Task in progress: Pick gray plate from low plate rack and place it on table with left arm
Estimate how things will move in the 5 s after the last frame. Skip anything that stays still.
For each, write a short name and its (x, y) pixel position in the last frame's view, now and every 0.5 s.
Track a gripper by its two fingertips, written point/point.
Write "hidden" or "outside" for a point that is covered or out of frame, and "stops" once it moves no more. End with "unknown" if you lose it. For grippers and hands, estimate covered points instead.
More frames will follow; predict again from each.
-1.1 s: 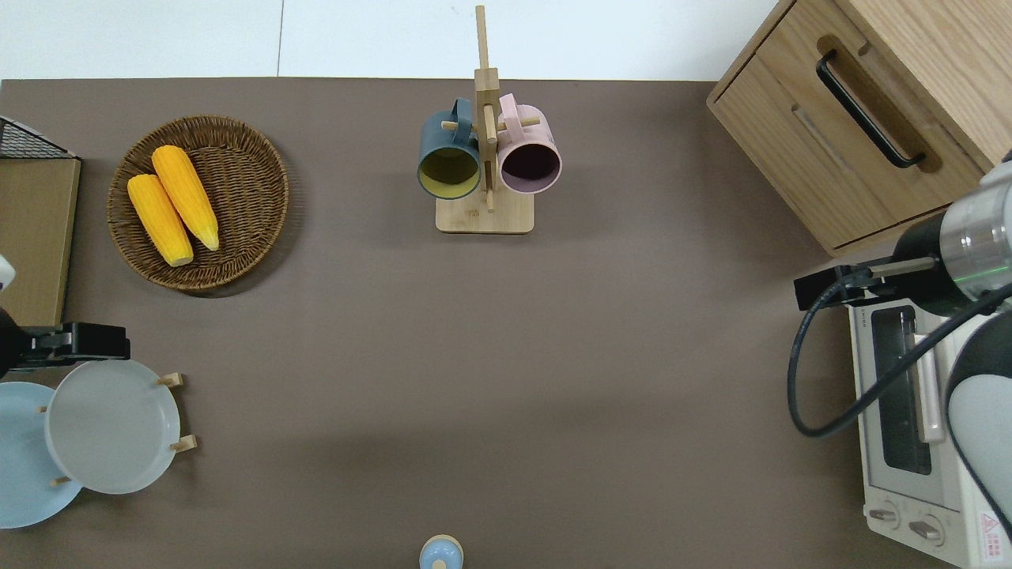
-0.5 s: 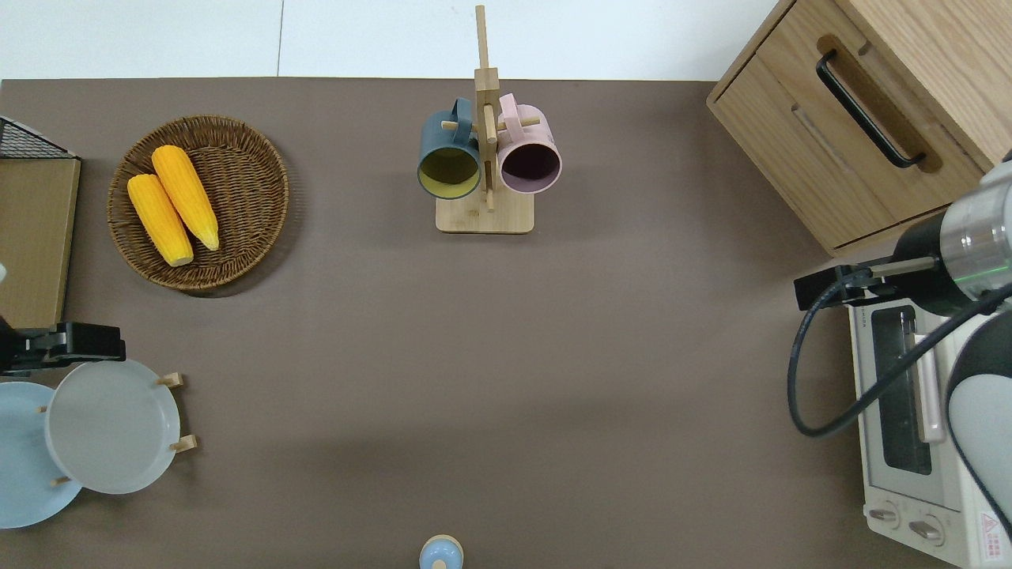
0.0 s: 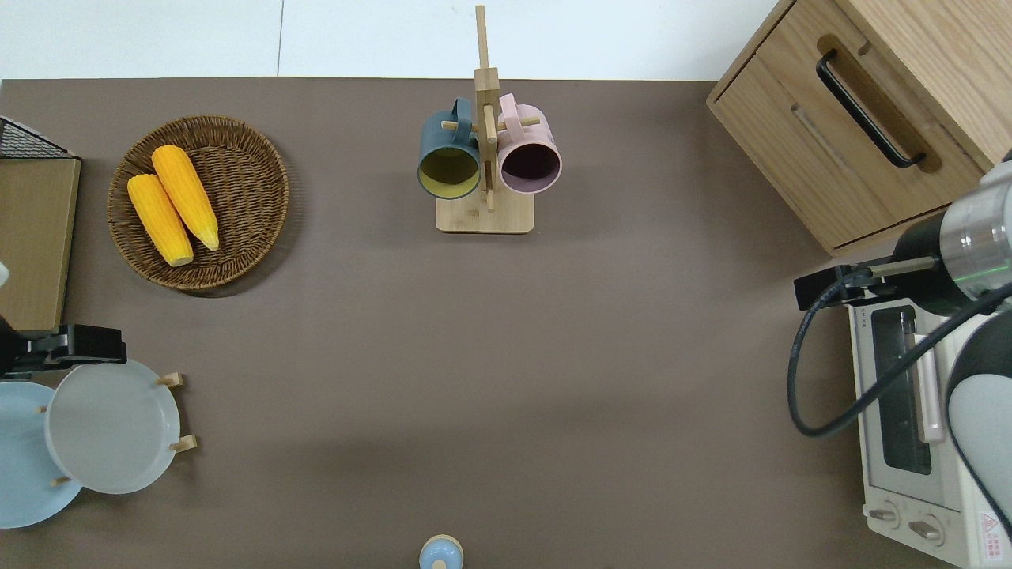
gray plate: (112, 427) (112, 427) (112, 427) (112, 427) (112, 427) (112, 427) (112, 427) (103, 430) (82, 429) (115, 427) (183, 420)
robot's left gripper: (122, 355)/(33, 370) (87, 363)/outside (97, 362)/(8, 366) (68, 382)/outside (91, 412)/(14, 412) (78, 425)/(42, 426) (62, 426)/(52, 426) (57, 423)/(50, 423) (22, 418)/(14, 418) (81, 418)/(73, 418) (165, 412)/(159, 413)

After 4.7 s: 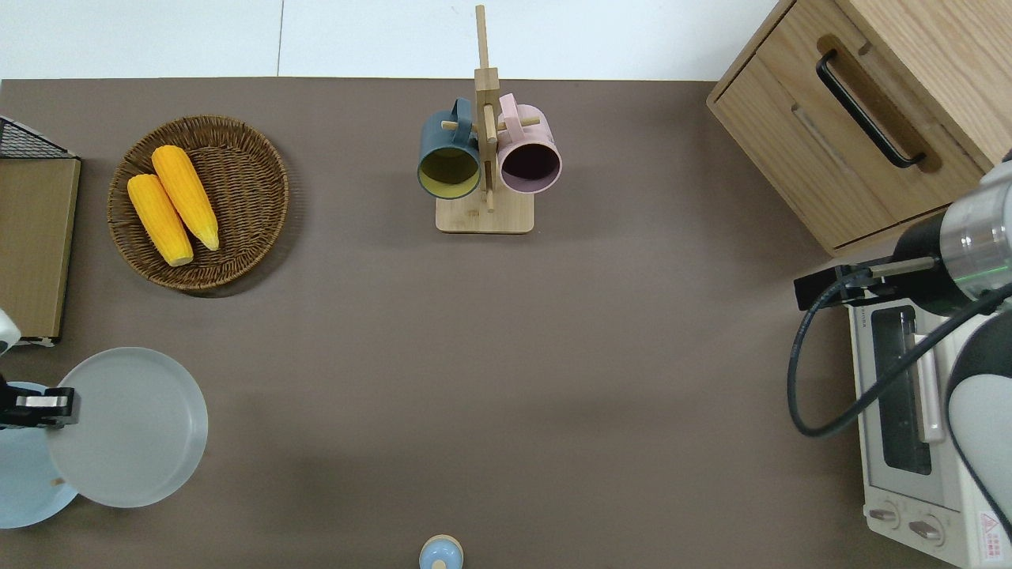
gray plate: (128, 427) (210, 416) (293, 406) (302, 412) (329, 430) (332, 422) stops
robot's left gripper: (124, 412)/(116, 413) (181, 410)/(174, 412) (240, 407)/(235, 409) (276, 420)/(271, 422) (281, 428)/(276, 429) (297, 426)/(273, 432) (300, 418)/(264, 427) (276, 388)/(210, 404) (203, 356)/(127, 376) (176, 345)/(95, 364) (159, 336)/(71, 351)

